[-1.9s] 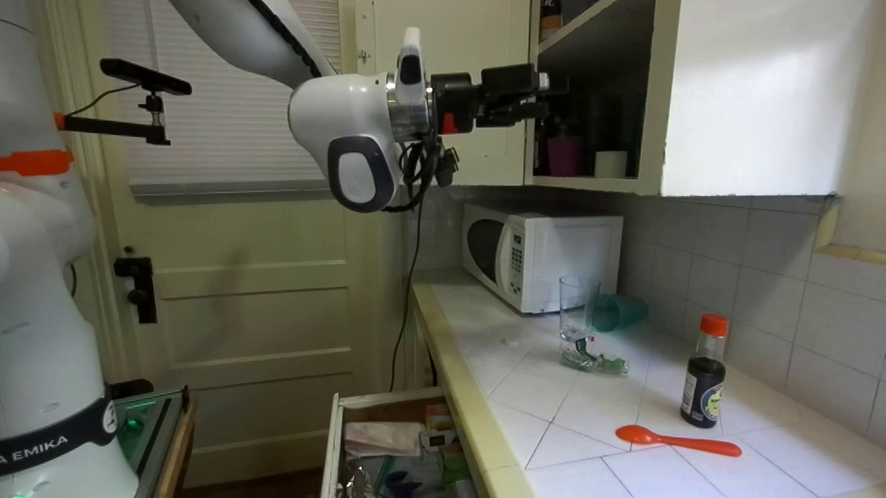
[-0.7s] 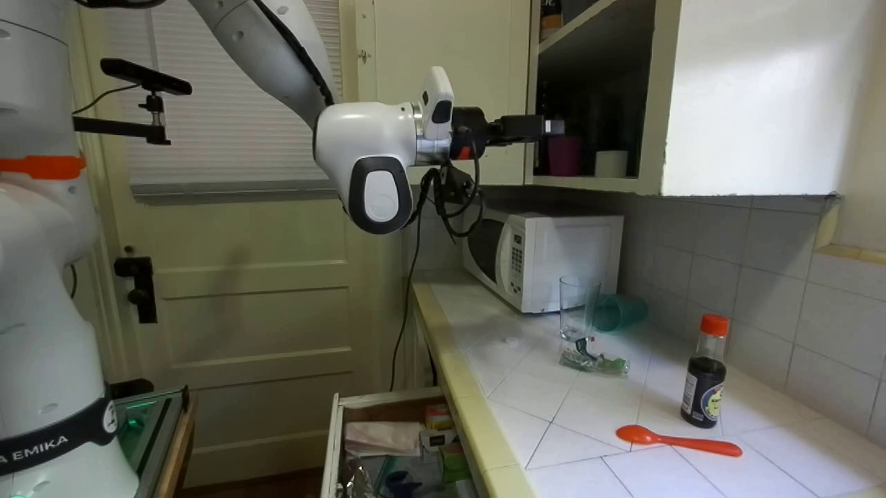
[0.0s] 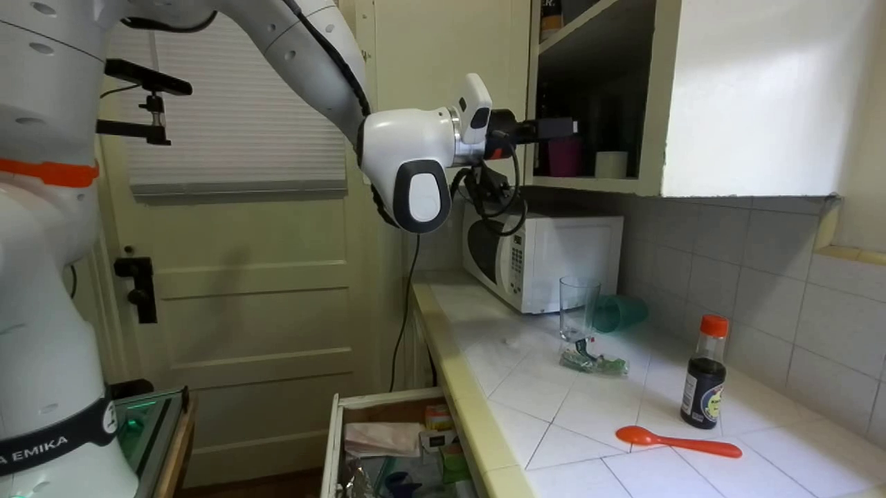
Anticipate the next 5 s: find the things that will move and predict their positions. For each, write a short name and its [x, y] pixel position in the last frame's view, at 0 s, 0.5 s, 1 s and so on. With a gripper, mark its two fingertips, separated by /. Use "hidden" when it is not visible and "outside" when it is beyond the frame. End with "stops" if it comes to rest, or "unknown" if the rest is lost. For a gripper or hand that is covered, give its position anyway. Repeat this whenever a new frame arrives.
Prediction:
white tape roll: [611, 165] [611, 165] [611, 165] [611, 165] [611, 165] [611, 165] [611, 165] [605, 165] [588, 161] [548, 152] [500, 174]
gripper: [586, 126]/[555, 132] [594, 138]/[562, 141] [603, 143]/[571, 144] [618, 151]/[585, 149] [624, 161]/[592, 158] [628, 160]/[595, 156] [629, 159]/[606, 157] [628, 159]/[606, 157] [604, 156]/[583, 157] [567, 126]/[551, 133] [502, 170]/[488, 172]

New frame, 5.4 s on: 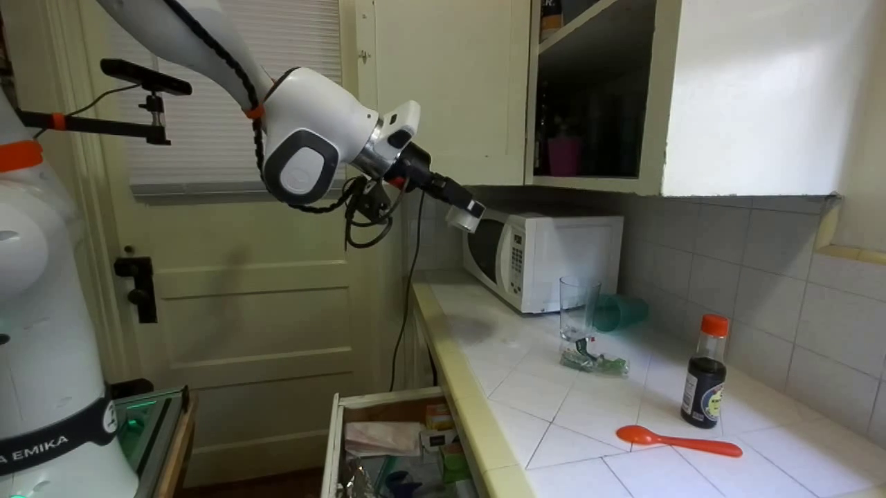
white tape roll: [464, 216] [430, 257] [397, 302] [395, 304] [382, 339] [384, 381] [386, 424] [388, 464] [397, 474] [407, 484] hidden
gripper: [480, 214]/[464, 209] [443, 261]/[427, 249] [414, 312]/[398, 294] [413, 312]/[396, 295] [397, 350]/[385, 330] [390, 400]/[384, 374] [392, 468]/[392, 439] [398, 478]/[401, 452] [400, 469]/[403, 444] outside/[419, 476] outside/[439, 493]

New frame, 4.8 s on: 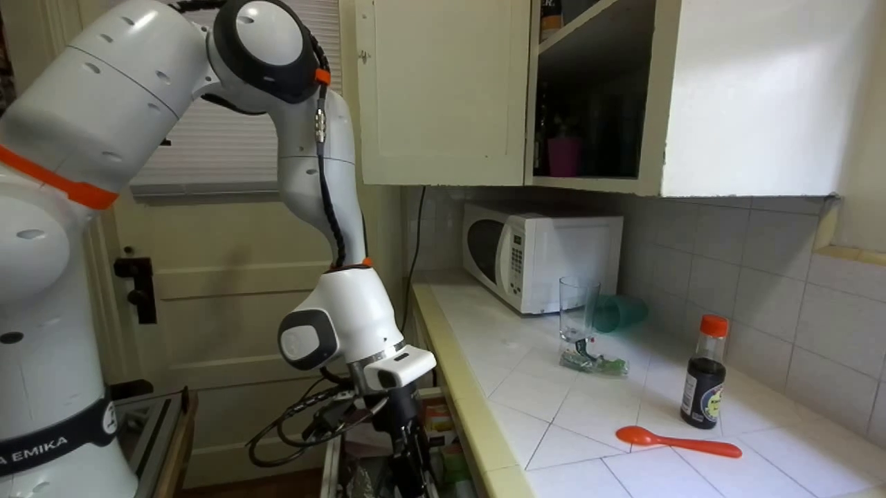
gripper: outside/[430, 489] outside/[450, 492] outside/[453, 475] [441, 464]/[429, 437] [371, 448]/[359, 416] [350, 463]/[340, 425] [363, 455]/[356, 417] [402, 441]/[407, 401] [456, 408]/[468, 368] [485, 399]/[496, 358] [552, 361]/[544, 323]

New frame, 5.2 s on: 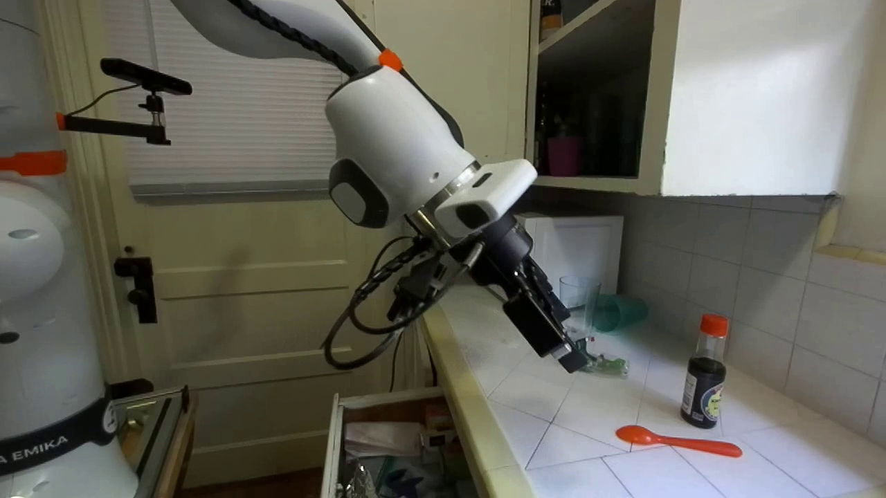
gripper: [578, 365]/[562, 322] [617, 435]/[601, 378] [648, 449]/[626, 393] [683, 356]/[658, 313] [685, 403]/[663, 352] [685, 440]/[662, 387] [701, 453]/[668, 405] [703, 451]/[669, 406] [704, 455]/[669, 412] [704, 451]/[670, 411] [690, 460]/[661, 421]

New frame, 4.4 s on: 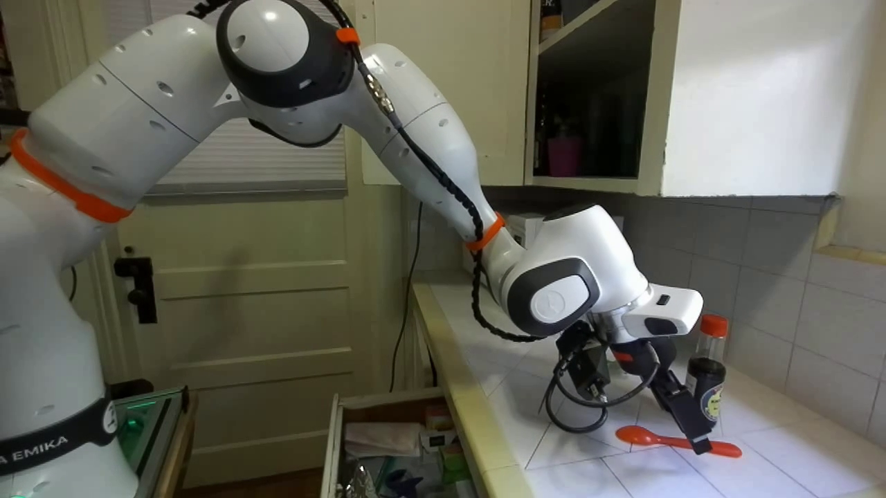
orange plastic spoon: [677, 441] [677, 439] [677, 438] [669, 432] [658, 426] [593, 375] [523, 325] [503, 325] [488, 349] [434, 374] [401, 388]
gripper: [706, 450]/[671, 410] [692, 459]/[661, 419] [685, 448]/[667, 425] [679, 439]/[674, 432] [674, 442]/[669, 435] [591, 381]/[588, 375] [521, 313]/[518, 308] [505, 338]/[502, 331] [504, 346]/[501, 339] [432, 378]/[428, 372] [411, 389]/[405, 385]

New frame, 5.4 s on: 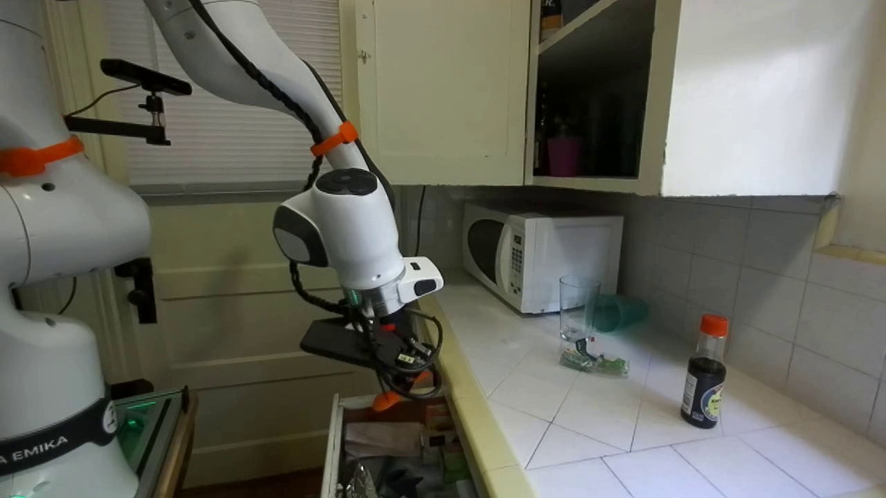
orange plastic spoon: [401, 390] [392, 412] [395, 444] [405, 444] [425, 445] [424, 436] [425, 440] [422, 480] stops
gripper: [408, 389]/[400, 387] [402, 414]/[393, 414] [403, 449]/[394, 447] [415, 458]/[405, 458] [438, 456]/[428, 457] [434, 445]/[424, 447] [434, 441]/[421, 445] [453, 425]/[409, 440] [411, 416]/[359, 425] [411, 436]/[365, 429] [395, 451]/[363, 433]

